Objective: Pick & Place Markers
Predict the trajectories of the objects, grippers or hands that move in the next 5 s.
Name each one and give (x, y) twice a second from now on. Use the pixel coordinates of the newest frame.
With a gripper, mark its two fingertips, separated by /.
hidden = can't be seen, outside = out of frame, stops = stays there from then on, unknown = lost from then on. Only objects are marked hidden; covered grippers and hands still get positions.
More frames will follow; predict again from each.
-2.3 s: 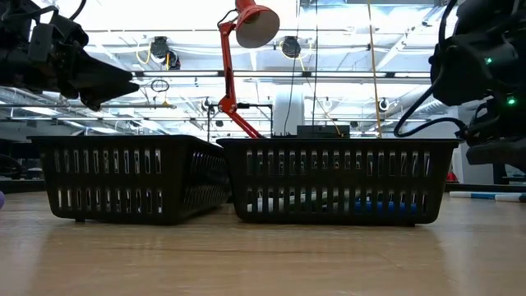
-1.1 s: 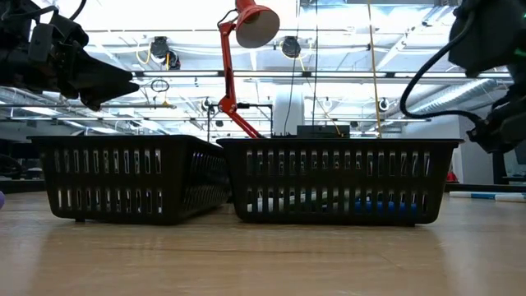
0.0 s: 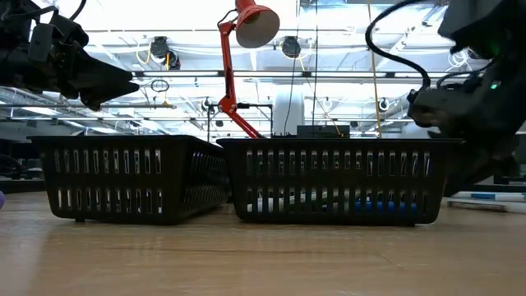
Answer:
white marker with black cap: (488, 205) (424, 200) hidden hidden hidden hidden hidden hidden (353, 70) (308, 112) (352, 172)
robot's right gripper: (422, 191)/(423, 191) (397, 174)/(398, 174) (389, 166)/(389, 167) (403, 169)/(390, 170) (405, 190)/(389, 183) (437, 227)/(422, 220) (440, 232)/(439, 231) (399, 131)/(398, 132) (382, 32)/(380, 34) (335, 123)/(334, 125) (372, 163)/(372, 164)

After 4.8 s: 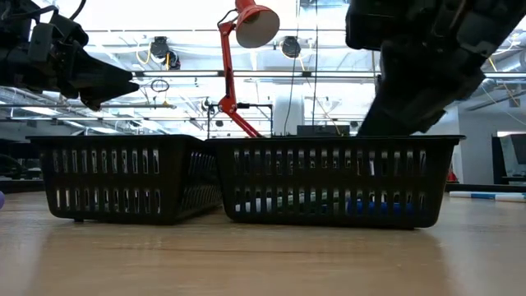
white marker with black cap: (345, 169) (362, 176) stops
black slotted plastic basket: (334, 181) (351, 182) stops
robot's right gripper: (362, 153)/(362, 154) (369, 162)/(369, 165) (419, 81)/(417, 89) outside (507, 145)/(514, 143) (496, 186)/(512, 181) (511, 191)/outside (485, 191)/(504, 188) outside (487, 145)/(487, 145) outside

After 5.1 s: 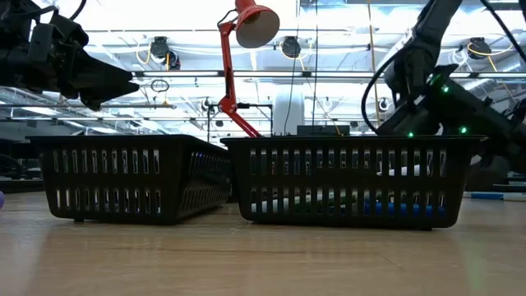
green and white marker: hidden (510, 214) (508, 224) (496, 234) (496, 230) (496, 229) (496, 229) hidden (519, 253) (436, 78) (362, 72)
robot's right gripper: outside (511, 182)/(511, 182) (359, 67)/(359, 67) outside outside outside/(446, 114) outside/(512, 222) outside outside outside (287, 72)/(287, 74)

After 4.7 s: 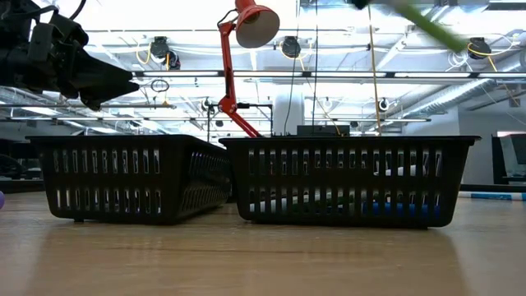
green and white marker: (403, 8) (335, 115) (350, 201) stops
light blue and white marker: (500, 196) (500, 196) (500, 196) (500, 196) (500, 196) (500, 196) (501, 196) (505, 195) (510, 195) stops
robot's right gripper: outside (308, 110)/(307, 111) (310, 109)/(312, 119) (389, 86)/(386, 102) (428, 92)/(431, 92) (476, 162)/(494, 153) (468, 192)/(487, 186) (454, 182)/(476, 180) (426, 173)/(445, 173) (378, 147)/(390, 157) (445, 153)/(446, 153)

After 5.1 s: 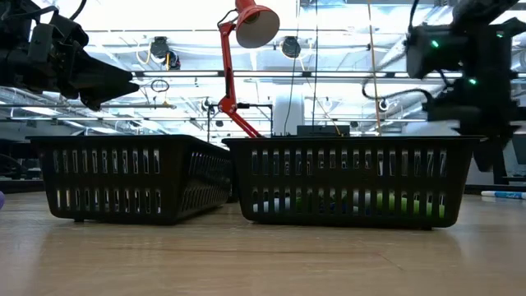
light blue and white marker: (511, 195) (511, 195) (511, 195) (511, 195) (511, 195) (511, 195) (513, 195) (508, 196) (500, 197) (496, 199) (493, 201)
robot's right gripper: (482, 158)/(482, 158) outside outside outside (507, 174)/(507, 174) (462, 173)/(462, 173) (493, 178)/(493, 178) (488, 170)/(488, 170) (485, 173)/(494, 169) (488, 198)/(509, 194) (428, 159)/(438, 166)

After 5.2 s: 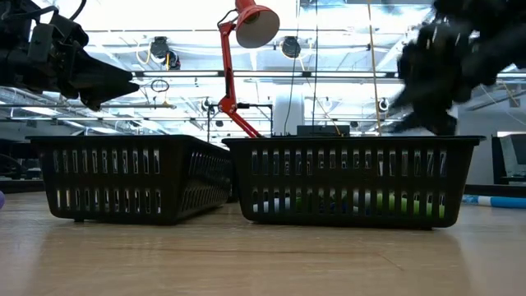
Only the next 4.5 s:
light blue and white marker: (491, 201) (477, 202) (462, 203) (456, 203) (462, 202) hidden (363, 72) hidden hidden hidden
black slotted plastic basket: (134, 178) (134, 178) (134, 178) (134, 178) (134, 178) (134, 178) (124, 178) (89, 178) stops
robot's right gripper: (386, 100)/(388, 118) (432, 140)/(435, 150) (475, 228)/(485, 225) (470, 221)/(474, 219) (458, 211)/(459, 211) (396, 150)/(397, 151) (351, 43)/(351, 44) (314, 79)/(314, 79) outside (155, 70)/(176, 78)

